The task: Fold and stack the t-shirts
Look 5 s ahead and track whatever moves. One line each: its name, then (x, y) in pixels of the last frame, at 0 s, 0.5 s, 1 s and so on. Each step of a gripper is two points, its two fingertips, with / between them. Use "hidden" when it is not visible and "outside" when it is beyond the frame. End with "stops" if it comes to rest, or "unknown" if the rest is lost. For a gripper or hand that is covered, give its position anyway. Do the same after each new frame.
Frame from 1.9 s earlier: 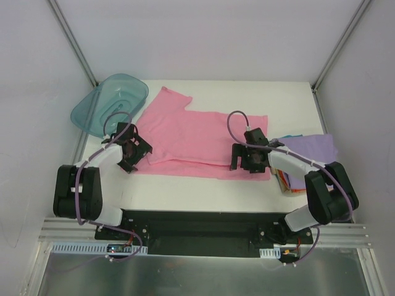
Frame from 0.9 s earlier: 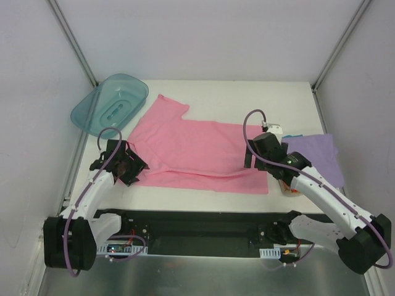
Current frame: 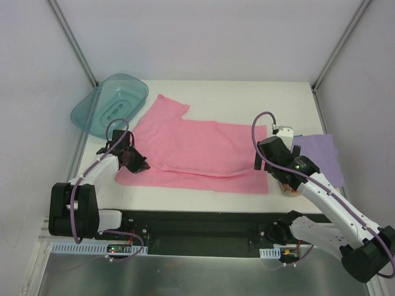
robot's left gripper: (149, 166)/(149, 166) (163, 154)/(164, 154) (167, 149)/(172, 146) (160, 145)/(171, 140) (164, 146)/(172, 144) (169, 148)/(169, 148) (177, 143)/(178, 143) (168, 141)/(188, 144) (145, 136)/(167, 131) (135, 159)/(155, 151) (134, 160)/(153, 151)
robot's right gripper: (262, 161)/(286, 164) (266, 160)/(290, 163) (267, 161)/(291, 164) (265, 162)/(289, 165) (265, 161)/(288, 164) (267, 160)/(290, 163) (268, 161)/(291, 164) (265, 163)/(289, 165) (230, 176)/(249, 173) (210, 179)/(228, 175) (216, 167)/(235, 164)

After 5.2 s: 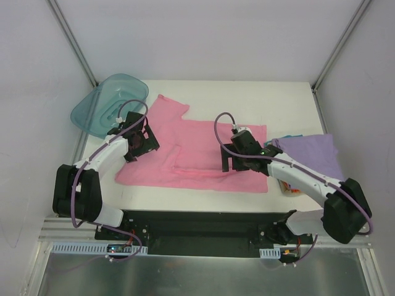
pink t-shirt: (191, 152) (190, 153) (185, 161) (181, 171) (188, 175) stops
robot's left gripper: (136, 158)/(155, 149) (137, 164)/(154, 153) (131, 178)/(147, 165) (122, 187)/(139, 174) (126, 179)/(142, 165) (126, 164)/(144, 150) (127, 166)/(144, 152) (127, 164)/(145, 150) (141, 137)/(160, 126) (150, 113)/(165, 106) (152, 121)/(163, 117)
robot's right gripper: (223, 167)/(244, 165) (233, 187)/(253, 186) (232, 195)/(251, 196) (234, 203)/(254, 205) (239, 200)/(260, 200) (206, 205)/(221, 197) (194, 213)/(205, 202) (193, 198)/(207, 190) (225, 154)/(244, 152) (247, 155)/(268, 159) (245, 161)/(265, 164)

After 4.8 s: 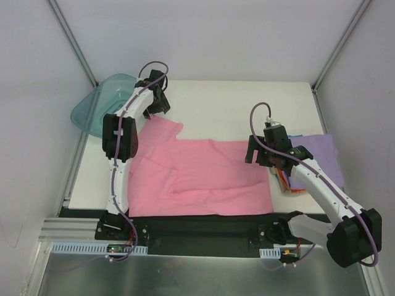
pink t-shirt: (188, 175) (188, 175) (188, 175) (188, 175) (189, 175) (190, 176) (190, 177) (190, 177) (191, 179) (194, 185) (193, 187)
robot's left gripper: (151, 118)/(164, 113) (153, 120)/(161, 117) (157, 120)/(157, 120) (156, 119)/(157, 118) (156, 128)/(157, 127) (153, 132)/(154, 132) (152, 135)/(153, 135) (150, 136)/(150, 136) (144, 153)/(145, 152) (139, 169)/(139, 169) (134, 179)/(135, 179)
robot's right gripper: (247, 158)/(267, 162) (243, 161)/(264, 164) (245, 161)/(265, 163) (244, 138)/(265, 142) (248, 138)/(265, 141) (246, 137)/(262, 140) (246, 141)/(254, 143) (253, 142)/(253, 142) (251, 151)/(251, 151) (255, 158)/(255, 158) (257, 160)/(257, 160)

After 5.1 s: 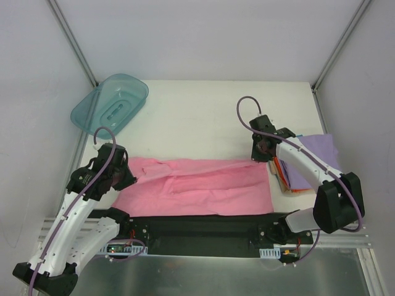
robot's left gripper: (134, 180)/(135, 180) (137, 196)/(137, 195) (139, 208)/(151, 202) (137, 199)/(156, 189) (141, 184)/(151, 178) (149, 180)/(149, 180) (156, 180)/(156, 180) (170, 188)/(170, 188) (182, 190)/(182, 190) (180, 191)/(196, 186) (138, 187)/(157, 176)
robot's right gripper: (258, 160)/(258, 160) (258, 169)/(258, 169) (257, 175)/(262, 175) (243, 173)/(265, 174) (243, 172)/(265, 173) (245, 173)/(266, 174) (245, 173)/(266, 174) (245, 173)/(266, 174) (245, 175)/(267, 175) (246, 175)/(267, 176) (228, 173)/(246, 172)

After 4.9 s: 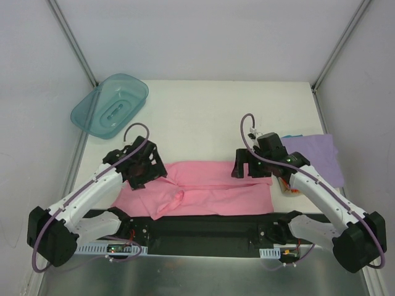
pink t-shirt: (193, 189) (193, 189) (192, 189) (190, 188) (188, 187) (188, 186) (188, 186) (188, 186) (188, 186) (188, 186) (196, 181)
robot's left gripper: (145, 186)/(165, 176) (127, 184)/(137, 174) (136, 176)/(136, 176) (134, 174)/(134, 173) (133, 167)/(133, 167) (128, 173)/(139, 162) (125, 165)/(139, 149) (130, 171)/(144, 155) (132, 168)/(145, 152) (145, 178)/(161, 164) (153, 171)/(168, 158)
robot's right gripper: (232, 175)/(251, 174) (183, 170)/(198, 165) (173, 176)/(183, 176) (172, 174)/(172, 174) (174, 169)/(174, 169) (169, 168)/(178, 168) (154, 171)/(170, 169) (154, 195)/(168, 192) (161, 200)/(175, 197) (187, 174)/(202, 169) (219, 172)/(237, 173)

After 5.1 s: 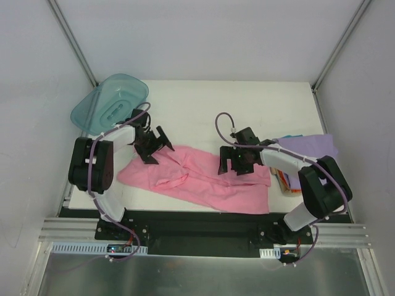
pink t-shirt: (199, 178) (206, 166) (203, 159) (202, 148) (202, 147) (202, 147) (202, 147) (202, 148) (203, 144) (203, 136) (204, 127)
robot's left gripper: (158, 162)/(174, 149) (194, 128)/(208, 117) (209, 110)/(220, 97) (207, 101)/(217, 89) (188, 89)/(204, 80) (166, 193)/(183, 185) (174, 202)/(179, 199) (178, 202)/(178, 202) (175, 200)/(176, 200) (183, 174)/(183, 174) (184, 140)/(184, 140)
robot's right gripper: (219, 173)/(237, 174) (207, 203)/(224, 198) (191, 204)/(208, 197) (217, 177)/(237, 173) (237, 175)/(258, 177) (223, 197)/(241, 198) (219, 204)/(230, 206) (221, 207)/(221, 207) (222, 204)/(222, 204) (222, 173)/(222, 173) (228, 144)/(228, 144)

